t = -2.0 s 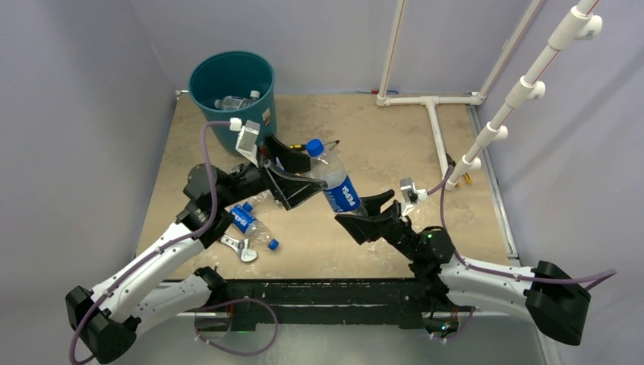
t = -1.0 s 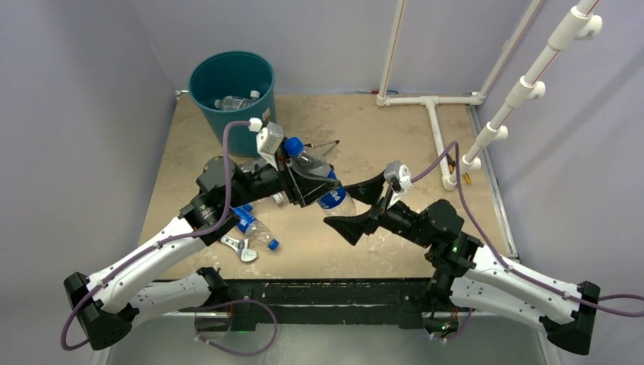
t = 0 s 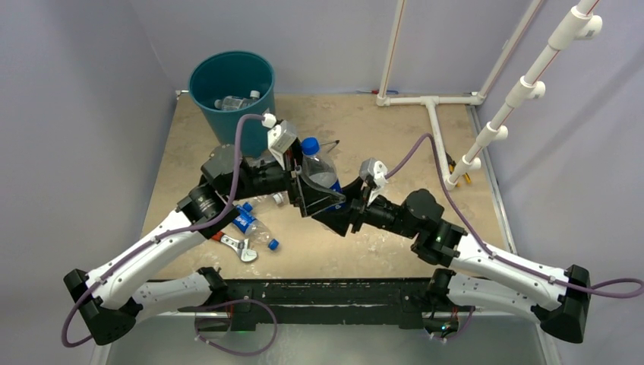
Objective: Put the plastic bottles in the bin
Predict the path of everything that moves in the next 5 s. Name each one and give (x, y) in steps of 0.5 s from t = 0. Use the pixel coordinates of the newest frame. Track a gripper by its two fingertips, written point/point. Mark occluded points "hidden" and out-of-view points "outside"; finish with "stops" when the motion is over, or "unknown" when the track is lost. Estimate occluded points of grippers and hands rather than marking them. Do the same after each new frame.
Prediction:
clear Pepsi bottle with blue cap: (326, 181) (357, 189) (350, 190) (342, 190) (341, 189) (334, 178) (303, 133) (250, 90) (231, 79) (233, 82) (236, 87)
robot's left gripper: (336, 169)/(344, 196) (288, 140)/(302, 175) (332, 133)/(345, 159) (340, 136)/(349, 159) (348, 147)/(353, 160) (348, 148)/(351, 155) (278, 79)/(289, 84) (207, 30)/(220, 26) (177, 45)/(187, 39) (214, 59)/(223, 55) (224, 60)/(234, 58)
robot's right gripper: (313, 212)/(319, 196) (336, 214)/(341, 199) (329, 214)/(334, 200) (323, 214)/(329, 200) (322, 214)/(328, 201) (320, 222)/(332, 195) (358, 221)/(369, 192) (352, 230)/(363, 207) (348, 237)/(356, 217) (343, 236)/(352, 217) (341, 236)/(350, 218)

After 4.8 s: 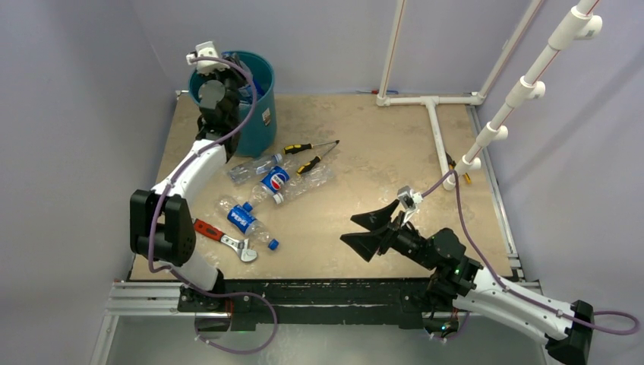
clear Pepsi bottle with blue cap: (240, 86) (227, 89) (230, 92) hidden (228, 95) stops
robot's left gripper: (224, 58)/(233, 55) (192, 48)/(203, 44) (199, 58)/(210, 55) (213, 74)/(225, 71) (185, 71)/(219, 58) (177, 119)/(206, 99) (204, 189)/(225, 169) (208, 198)/(230, 180) (211, 201)/(233, 184) stops
robot's right gripper: (341, 235)/(350, 218) (343, 236)/(352, 218) (345, 237)/(354, 219) (344, 237)/(354, 219) (341, 237)/(351, 219) (333, 233)/(345, 216) (311, 246)/(325, 232) (279, 253)/(296, 236) (274, 253)/(292, 237) (272, 254)/(290, 237) (262, 248)/(280, 233)

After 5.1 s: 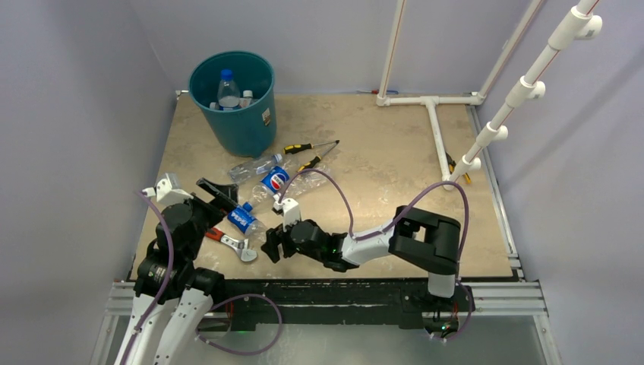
clear Pepsi bottle with blue cap: (248, 223) (248, 222) (248, 220) (257, 212) (280, 206) (292, 201) (300, 199) (306, 196) (305, 195) (302, 199) (300, 198)
robot's left gripper: (212, 202)/(235, 185) (213, 201)/(236, 185) (213, 200)/(236, 185) (213, 200)/(236, 185) (214, 200)/(237, 186) (215, 200)/(238, 186) (239, 197)/(259, 188) (246, 181)/(265, 178) (277, 177)/(288, 179) (288, 176)/(296, 178) (293, 174)/(297, 176)
robot's right gripper: (262, 247)/(279, 234) (264, 246)/(274, 238) (267, 245)/(274, 238) (280, 236)/(287, 228) (305, 233)/(313, 226) (313, 230)/(321, 223) (323, 229)/(332, 223) (326, 228)/(335, 223) (326, 230)/(333, 224) stops

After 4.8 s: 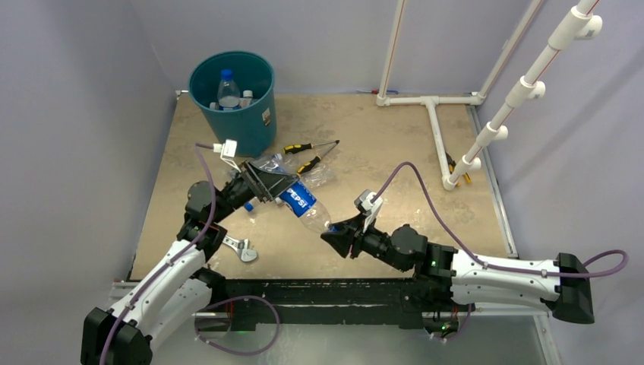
clear Pepsi bottle with blue cap: (301, 201) (298, 194) (274, 152) (258, 150) (259, 153) (260, 155) (260, 154) (261, 156) (286, 158) (311, 154) (337, 175)
robot's left gripper: (293, 174)/(297, 176) (286, 165)/(290, 168) (252, 124)/(248, 128) (235, 122)/(225, 128) (237, 124)/(227, 130) (238, 128)/(227, 134) (238, 128)/(228, 133) (243, 132)/(232, 136) (257, 139)/(247, 143) (256, 138)/(247, 142) (228, 104)/(251, 130)
robot's right gripper: (322, 234)/(328, 226) (317, 239)/(335, 218) (331, 210)/(339, 184) (320, 188)/(331, 157) (299, 176)/(310, 154) (288, 179)/(304, 153) (293, 176)/(309, 150) (300, 162)/(308, 149) (333, 154)/(340, 143) (353, 150)/(360, 140) (361, 145)/(371, 137)

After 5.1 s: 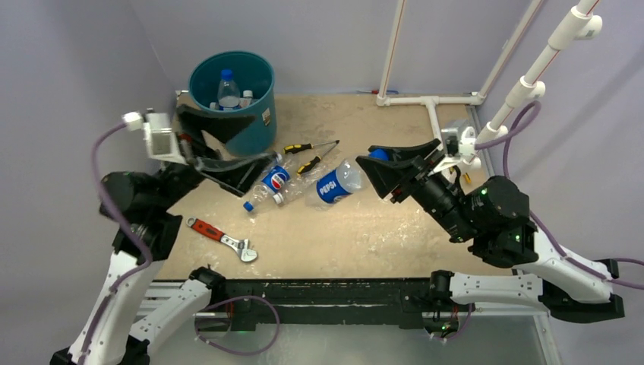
clear Pepsi bottle with blue cap: (343, 180) (329, 203) (312, 197) (310, 200) (308, 203) (299, 203) (293, 197) (273, 132) (255, 72) (252, 55) (250, 68)
robot's left gripper: (256, 113)/(275, 148) (302, 165)/(308, 199) (310, 179)/(316, 213) (308, 171)/(316, 207) (315, 181)/(318, 206) (316, 184)/(318, 209) (313, 185)/(315, 203) (289, 118)/(301, 132) (255, 33)/(276, 35) (237, 25)/(256, 22) (241, 51)/(258, 49)
robot's right gripper: (356, 154)/(366, 146) (321, 178)/(330, 167) (300, 167)/(308, 157) (300, 176)/(306, 165) (293, 175)/(299, 163) (284, 174)/(289, 162) (282, 183)/(297, 150) (362, 182)/(380, 151) (338, 210)/(358, 189) (344, 217)/(362, 198) (347, 217)/(365, 199)

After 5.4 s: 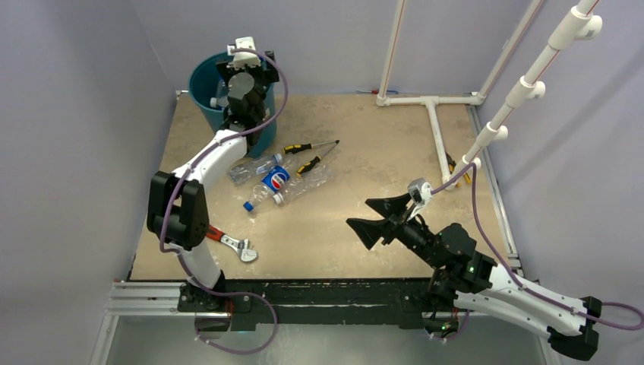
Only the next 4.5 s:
clear Pepsi bottle with blue cap: (248, 83) (248, 85) (240, 86) (237, 87) stops
robot's left gripper: (234, 60)/(266, 56) (219, 34)/(254, 27) (246, 52)/(279, 52) (220, 58)/(253, 51) (210, 81)/(222, 77) (207, 87)/(220, 82) (173, 66)/(206, 47) (227, 174)/(252, 160) (241, 210)/(258, 194) (249, 206)/(264, 193)
robot's right gripper: (347, 218)/(365, 200) (346, 218)/(364, 200) (344, 219)/(362, 201) (341, 219)/(360, 202) (344, 219)/(362, 201) (344, 219)/(361, 202) (336, 217)/(355, 201) (320, 214)/(345, 209) (321, 162)/(344, 165) (322, 164)/(335, 165)

